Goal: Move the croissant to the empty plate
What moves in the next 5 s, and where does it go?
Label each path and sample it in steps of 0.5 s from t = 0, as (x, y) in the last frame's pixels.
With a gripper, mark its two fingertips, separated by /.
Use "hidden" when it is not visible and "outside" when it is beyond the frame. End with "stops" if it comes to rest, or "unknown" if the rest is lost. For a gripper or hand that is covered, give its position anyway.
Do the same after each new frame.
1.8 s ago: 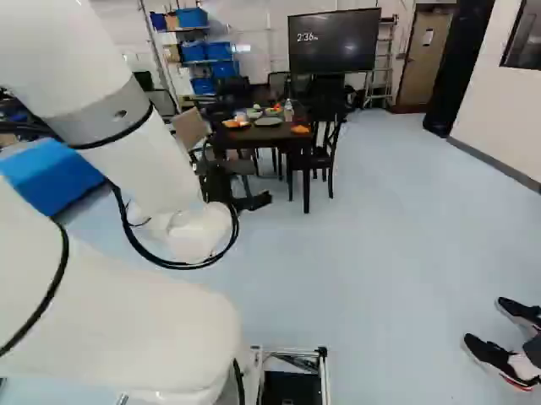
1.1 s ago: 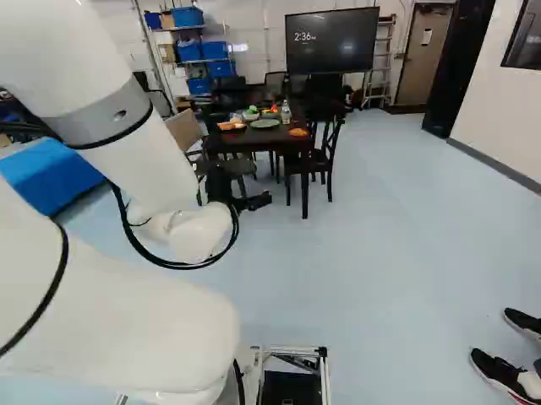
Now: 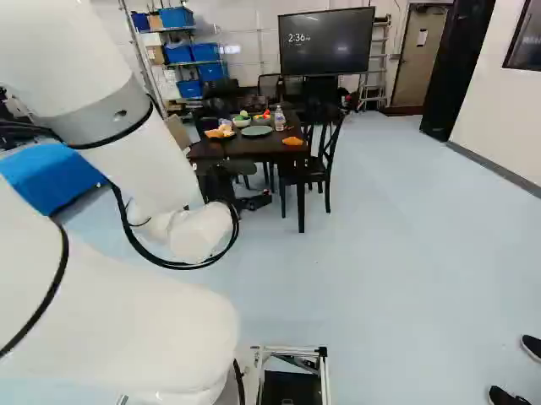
golden croissant: (292, 141) (289, 146) (287, 153) (286, 159) (285, 167) (284, 177) (281, 188) (279, 199) (277, 204) stops
black robot gripper: (230, 193)/(271, 198) (230, 193)/(271, 198) (230, 193)/(271, 198) (230, 193)/(271, 198) (230, 193)/(271, 198) (230, 193)/(271, 198) (230, 193)/(271, 198) (230, 193)/(271, 198) (230, 193)/(271, 198) (230, 184)/(271, 187) (231, 178)/(272, 181)

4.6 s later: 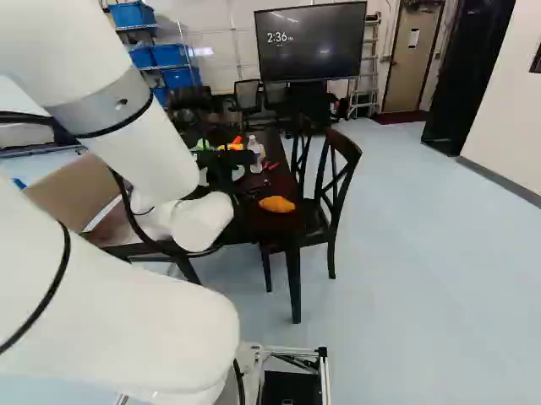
black robot gripper: (230, 181)/(270, 185) (231, 177)/(272, 180) (233, 172)/(274, 175) (235, 169)/(276, 171) (240, 174)/(280, 176) (244, 177)/(284, 180) (248, 179)/(288, 182) (252, 182)/(292, 186) (257, 186)/(296, 192) stops

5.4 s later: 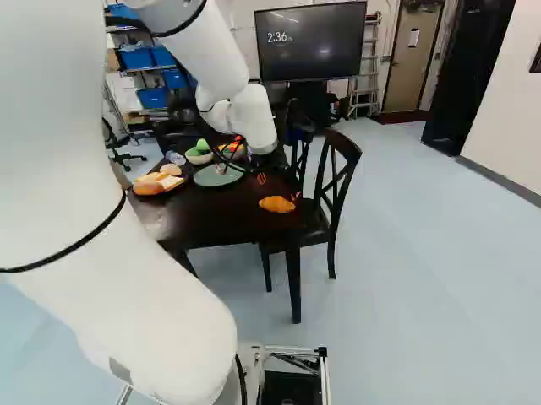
black robot gripper: (262, 182)/(294, 198) (266, 180)/(292, 201) (272, 177)/(287, 203) (277, 175)/(280, 205) (280, 175)/(276, 206) (281, 175)/(274, 207) (281, 175)/(271, 208) (281, 180)/(272, 211) (281, 183)/(273, 213) (281, 187)/(274, 212) (281, 192)/(275, 210)

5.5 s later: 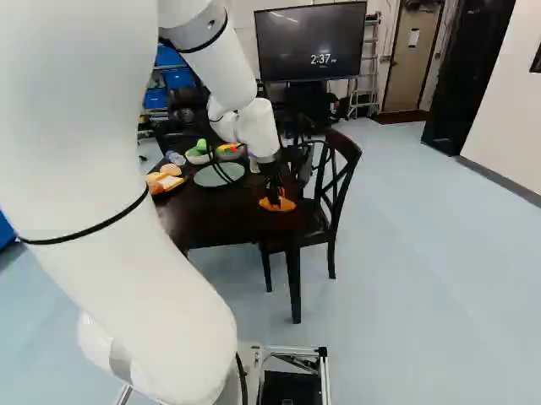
golden croissant: (277, 204) (277, 200) (277, 196) (273, 190) (265, 178) (256, 167) (245, 161) (234, 158) (226, 158) (222, 163) (218, 168)
black robot gripper: (281, 196)/(276, 208) (281, 192)/(276, 204) (281, 188)/(276, 200) (277, 181)/(272, 194) (268, 170)/(263, 182) (260, 158)/(255, 170) (248, 153)/(245, 165) (236, 150)/(235, 161) (227, 150)/(227, 161) (223, 156)/(223, 166) (219, 162)/(220, 172)

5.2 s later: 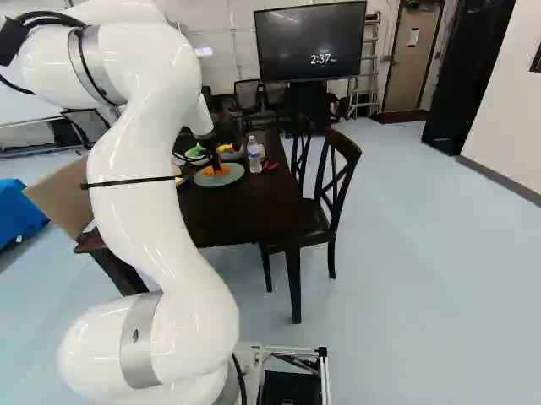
black robot gripper: (217, 165)/(218, 174) (217, 168)/(218, 176) (215, 165)/(217, 176) (214, 156)/(214, 172) (215, 154)/(215, 174) (218, 155)/(219, 179) (221, 158)/(224, 184) (225, 161)/(229, 189) (228, 163)/(233, 191) (230, 164)/(237, 193) (231, 165)/(240, 192)

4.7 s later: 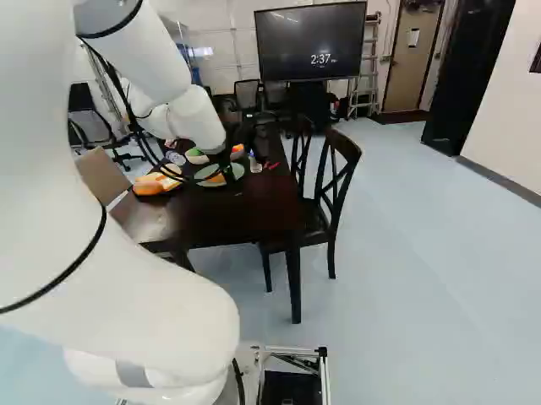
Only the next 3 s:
black robot gripper: (231, 165)/(238, 193) (231, 165)/(241, 192) (230, 166)/(244, 192) (229, 171)/(249, 195) (228, 180)/(258, 197) (229, 187)/(266, 197) (230, 192)/(270, 198)

